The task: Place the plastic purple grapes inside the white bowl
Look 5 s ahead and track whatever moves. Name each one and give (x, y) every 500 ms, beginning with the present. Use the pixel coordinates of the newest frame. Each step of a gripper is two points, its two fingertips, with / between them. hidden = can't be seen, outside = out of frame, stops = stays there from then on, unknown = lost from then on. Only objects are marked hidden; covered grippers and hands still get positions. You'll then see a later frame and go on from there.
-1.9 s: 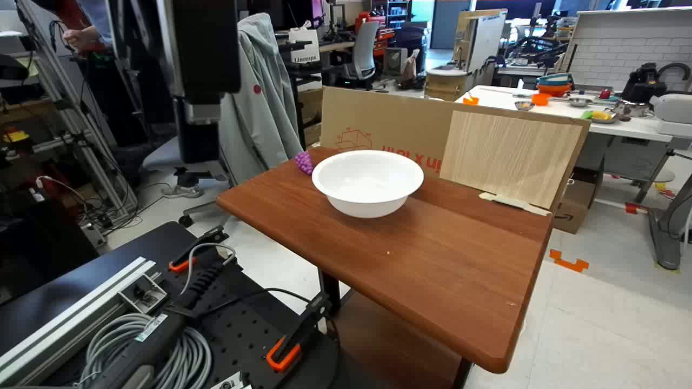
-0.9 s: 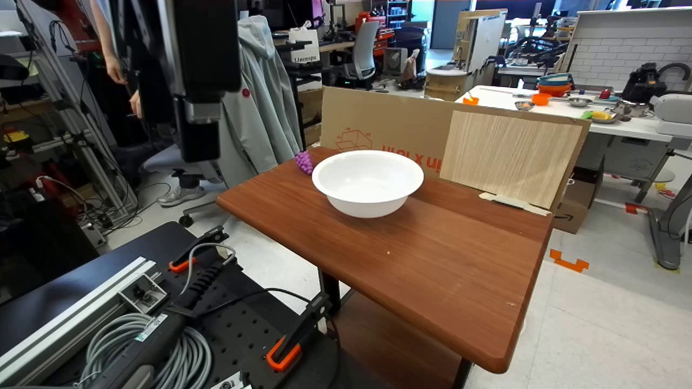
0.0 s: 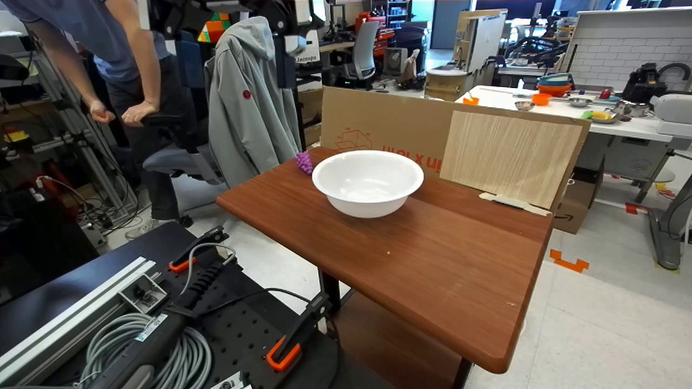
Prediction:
robot gripper: (192, 88)/(287, 88) (208, 88)/(307, 81) (254, 104)/(324, 88) (277, 130)/(329, 113) (268, 132)/(318, 125) (281, 144)/(327, 138) (295, 156)/(336, 151) (300, 160)/(340, 153) (295, 161)/(335, 155) (296, 159)/(336, 154) (306, 154)/(347, 150)

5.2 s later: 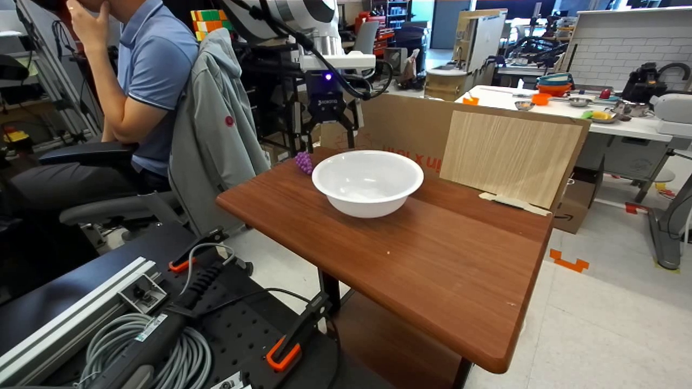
purple plastic grapes: (305, 163) (304, 164) (304, 164) (304, 164) (305, 164) (305, 163) (305, 163) (305, 163) (305, 162) (309, 143) (342, 127)
robot gripper: (310, 152)/(351, 148) (304, 158)/(345, 153) (303, 157)/(344, 153) (303, 158)/(343, 153) (286, 156)/(318, 152) (269, 159)/(297, 155) (277, 156)/(307, 151) (285, 163)/(316, 155) (295, 172)/(317, 166) (301, 153)/(319, 148) (332, 139)/(354, 134)

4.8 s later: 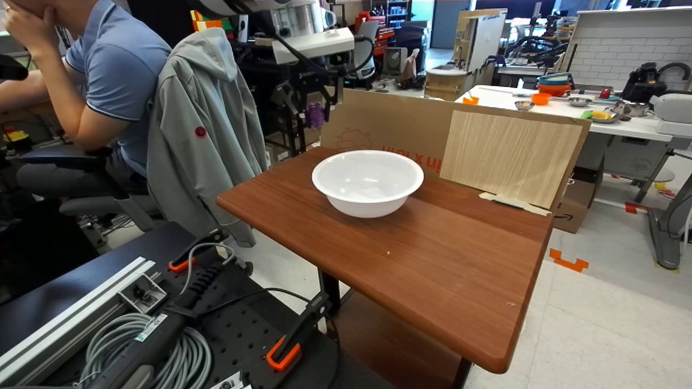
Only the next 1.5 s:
purple plastic grapes: (316, 116) (382, 144) (371, 165) (356, 186)
robot gripper: (306, 126)/(327, 121) (372, 157)/(395, 153) (353, 154)/(386, 153) (327, 149)/(373, 150)

